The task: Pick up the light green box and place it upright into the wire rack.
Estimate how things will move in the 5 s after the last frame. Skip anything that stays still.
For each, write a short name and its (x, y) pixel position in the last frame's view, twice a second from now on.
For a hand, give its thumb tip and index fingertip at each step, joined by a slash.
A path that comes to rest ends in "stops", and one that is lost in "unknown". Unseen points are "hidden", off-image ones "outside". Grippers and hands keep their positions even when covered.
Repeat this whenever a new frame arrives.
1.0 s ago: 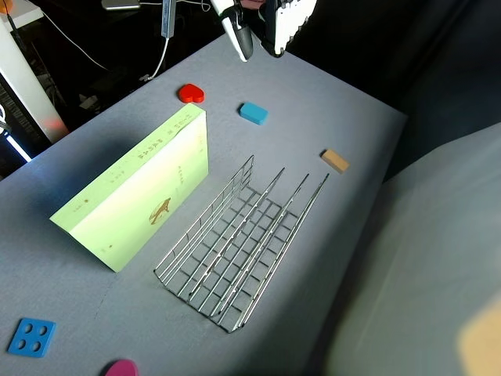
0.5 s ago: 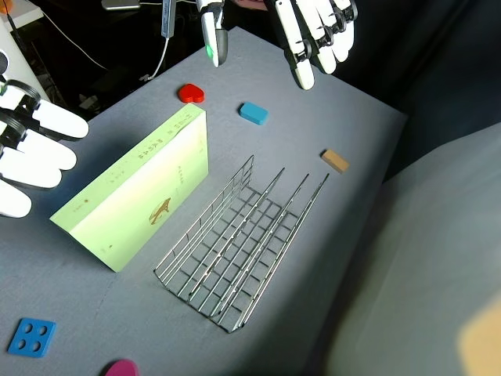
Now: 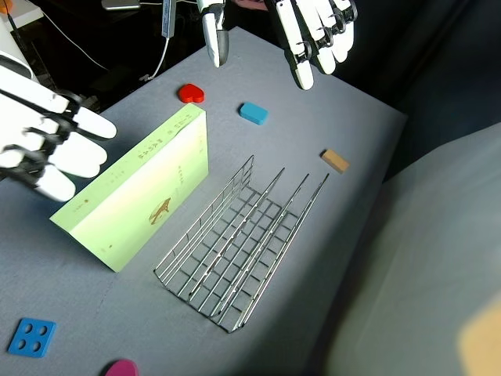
light green box: (139, 185) (139, 185) (139, 185) (139, 185) (139, 185) (139, 185) (133, 183) (123, 181) (118, 174) (146, 160) (182, 160)
left white robot hand: (31, 90)/(116, 132) (82, 114)/(174, 149) (110, 125)/(195, 149) (125, 132)/(201, 151) (132, 138)/(197, 156) (138, 143)/(193, 160) (135, 140)/(184, 156) (125, 132)/(173, 146) (121, 119)/(169, 131) (146, 103)/(201, 103) (176, 110)/(240, 100)
right white robot hand: (218, 66)/(306, 89) (218, 67)/(304, 90) (231, 65)/(313, 86) (238, 64)/(318, 84) (240, 63)/(320, 82) (242, 62)/(321, 80) (242, 62)/(321, 79) stops

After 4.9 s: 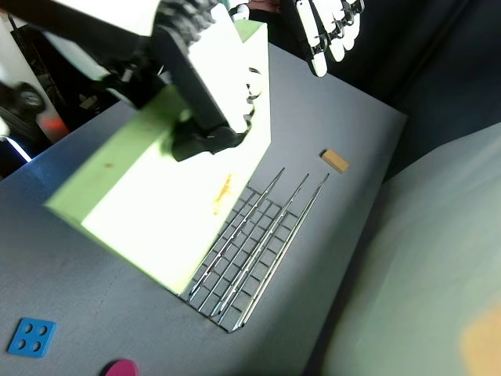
light green box: (177, 158) (200, 166) (203, 174) (211, 184) (219, 197) (219, 206) stops
left white robot hand: (174, 106)/(239, 96) (184, 125)/(247, 117) (194, 141)/(250, 135) (205, 151)/(255, 151) (215, 163)/(261, 168) (219, 172)/(260, 180) (219, 178)/(260, 187) (215, 173)/(271, 187) (199, 159)/(285, 175) (134, 139)/(234, 148) (24, 148)/(105, 161)
right white robot hand: (245, 59)/(321, 75) (245, 59)/(321, 75) (245, 59)/(321, 75) (245, 59)/(321, 75) (245, 59)/(321, 75) (235, 58)/(315, 76) (220, 55)/(305, 76) (206, 55)/(293, 77) (206, 54)/(294, 76) (219, 54)/(296, 73) (235, 55)/(269, 60)

